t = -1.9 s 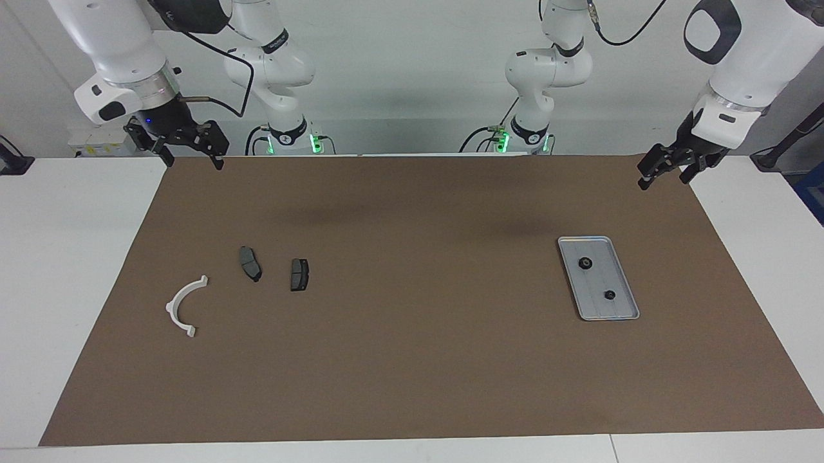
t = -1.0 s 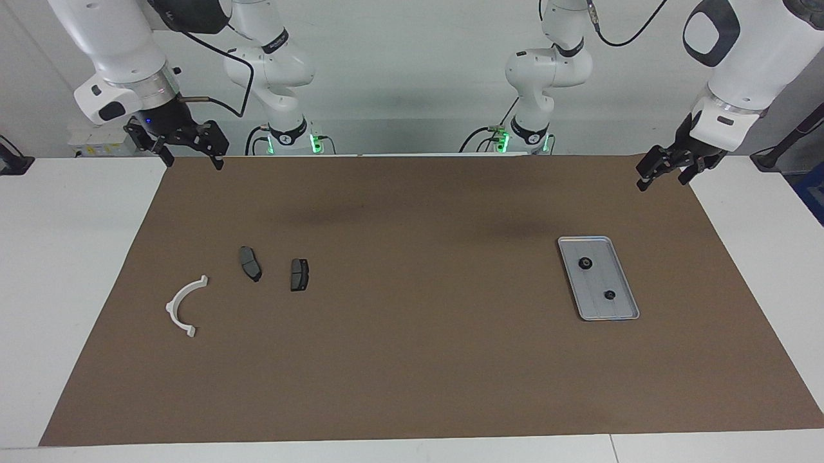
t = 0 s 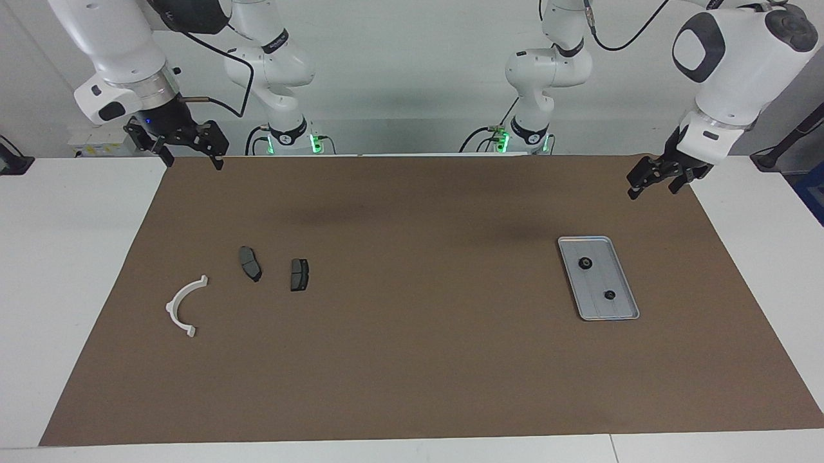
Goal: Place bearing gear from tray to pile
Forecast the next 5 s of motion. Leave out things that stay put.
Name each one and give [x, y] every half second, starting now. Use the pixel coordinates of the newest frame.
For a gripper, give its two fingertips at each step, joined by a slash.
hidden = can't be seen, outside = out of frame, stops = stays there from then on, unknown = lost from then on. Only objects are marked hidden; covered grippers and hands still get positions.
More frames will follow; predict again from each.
larger black bearing gear: [585, 264] [585, 264] [585, 264] [585, 264] [585, 264] [585, 264] [585, 264] [585, 264] [581, 264] [556, 263] [493, 260]
robot's left gripper: [634, 197]/[672, 191] [616, 222]/[652, 217] [595, 242]/[629, 237] [579, 251]/[611, 246] [576, 261]/[607, 255] [575, 264]/[600, 259] [575, 266]/[599, 261] [575, 267]/[596, 263] [580, 266]/[591, 264] [560, 267]/[572, 264] [487, 260]/[499, 255]
robot's right gripper: [172, 163]/[218, 166] [172, 163]/[218, 166] [171, 163]/[217, 166] [171, 163]/[217, 166] [171, 163]/[217, 167] [171, 165]/[217, 168] [171, 165]/[217, 168] [172, 166]/[218, 169] [169, 167]/[214, 170] [168, 168]/[214, 171] [157, 173]/[203, 176]

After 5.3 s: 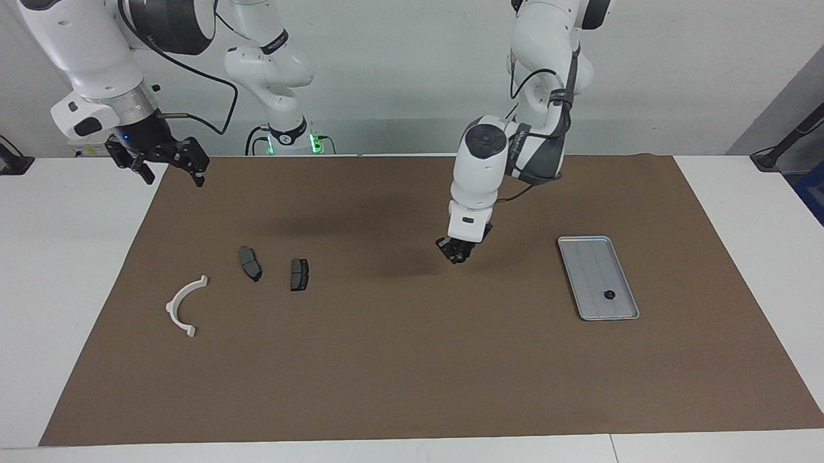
larger black bearing gear: [456, 258] [416, 274] stops
robot's left gripper: [453, 263]/[464, 257] [411, 279]/[422, 273] [409, 282]/[419, 276] [405, 283]/[416, 277] [404, 284]/[415, 276] [404, 291]/[430, 272] [458, 296]/[486, 276] [541, 307]/[570, 295] [588, 301]/[619, 296] [600, 299]/[628, 297] [598, 295]/[624, 292]
robot's right gripper: [153, 181]/[199, 183] [156, 194]/[201, 196] [159, 196]/[204, 198] [162, 197]/[207, 199] [165, 198]/[210, 200] [169, 202]/[214, 204] [190, 225]/[235, 226] [275, 270]/[319, 271] [369, 250]/[410, 251] [394, 264]/[431, 263] [393, 271]/[428, 270]

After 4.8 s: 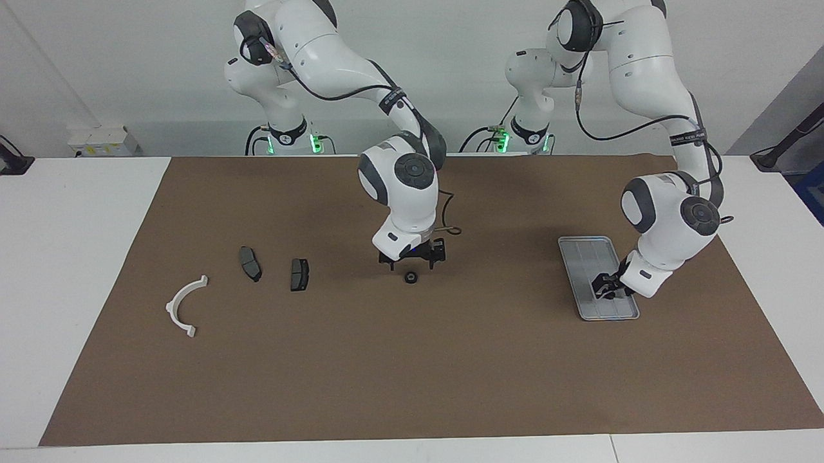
larger black bearing gear: [411, 278] [411, 278] [411, 278] [411, 278] [411, 278] [411, 278] [402, 280] [326, 283] [229, 287] [211, 297] [213, 304]
smaller black bearing gear: [609, 295] [609, 295] [609, 295] [609, 295] [609, 295] [609, 295] [609, 295] [601, 296] [560, 290] [479, 273] [436, 266]
robot's left gripper: [600, 296]/[627, 294] [597, 294]/[621, 291] [599, 296]/[623, 293] [599, 296]/[622, 294] [600, 296]/[620, 294] [602, 296]/[617, 294] [605, 296]/[613, 295] [605, 297]/[613, 296] [556, 298]/[564, 295] [474, 277]/[482, 273] [432, 266]/[439, 262]
robot's right gripper: [394, 269]/[429, 267] [391, 272]/[425, 271] [393, 275]/[427, 273] [393, 275]/[427, 274] [393, 277]/[427, 276] [400, 279]/[420, 278] [403, 280]/[415, 279] [341, 286]/[355, 286] [186, 283]/[202, 281] [197, 297]/[213, 294] [208, 305]/[223, 303]

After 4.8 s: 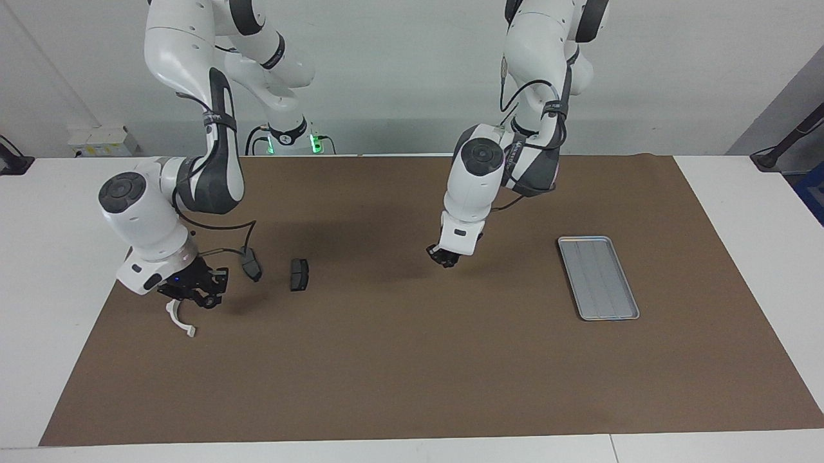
larger black bearing gear: [209, 302] [219, 307] stops
smaller black bearing gear: [447, 264] [419, 268] [416, 275] stops
robot's left gripper: [444, 266]/[452, 262] [416, 270]/[423, 266] [413, 278]/[420, 273] [415, 280]/[422, 276] [415, 281]/[424, 276] [427, 293]/[454, 275] [518, 271]/[547, 253] [578, 235]/[610, 220] [629, 194]/[661, 183] [615, 185]/[648, 176] [616, 187]/[650, 180]
robot's right gripper: [202, 303]/[217, 301] [213, 309]/[228, 306] [217, 311]/[231, 308] [211, 311]/[237, 306] [209, 307]/[241, 302] [207, 303]/[241, 298] [303, 264]/[335, 265] [393, 232]/[424, 233] [401, 263]/[430, 264] [405, 271]/[434, 271] [406, 273]/[434, 273]

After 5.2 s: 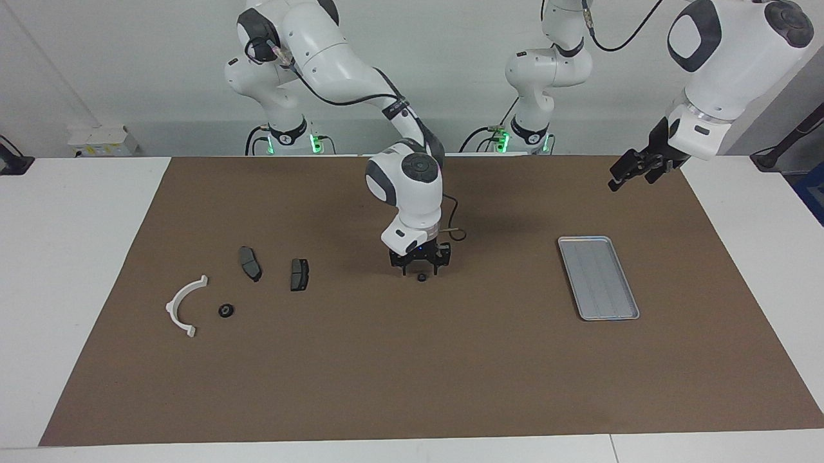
smaller black bearing gear: [421, 277] [421, 277] [421, 277] [413, 279] [394, 286] [314, 297] [246, 306] [252, 308] [256, 307] stops
robot's right gripper: [406, 274]/[434, 273] [405, 276]/[434, 275] [405, 277]/[433, 277] [413, 279]/[426, 279] [406, 284]/[415, 284] [300, 301]/[311, 300] [239, 307]/[250, 305] [249, 310]/[259, 308] [252, 308]/[261, 307] [252, 308]/[263, 306] [237, 298]/[273, 293]

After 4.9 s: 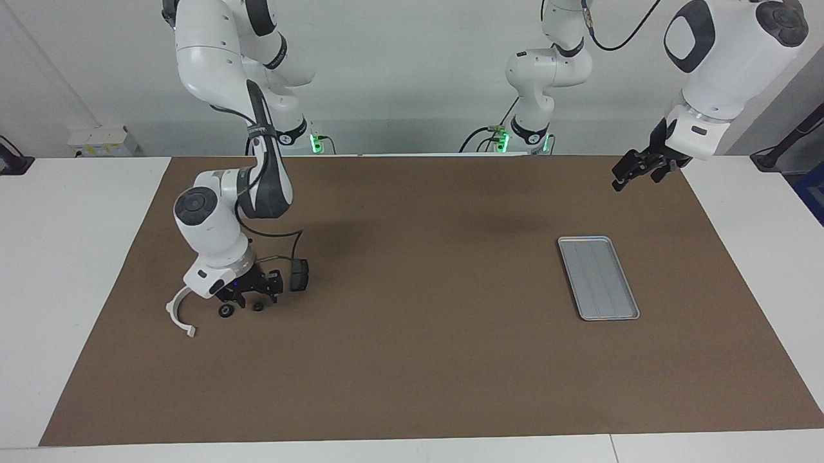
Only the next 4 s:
robot's right gripper: [243, 304]/[273, 299] [218, 274]/[261, 269] [183, 202]/[232, 199] [173, 169]/[224, 166] [178, 167]/[228, 164] [181, 164]/[229, 162] [183, 163]/[230, 162] [179, 161]/[225, 161] [175, 160]/[221, 162]

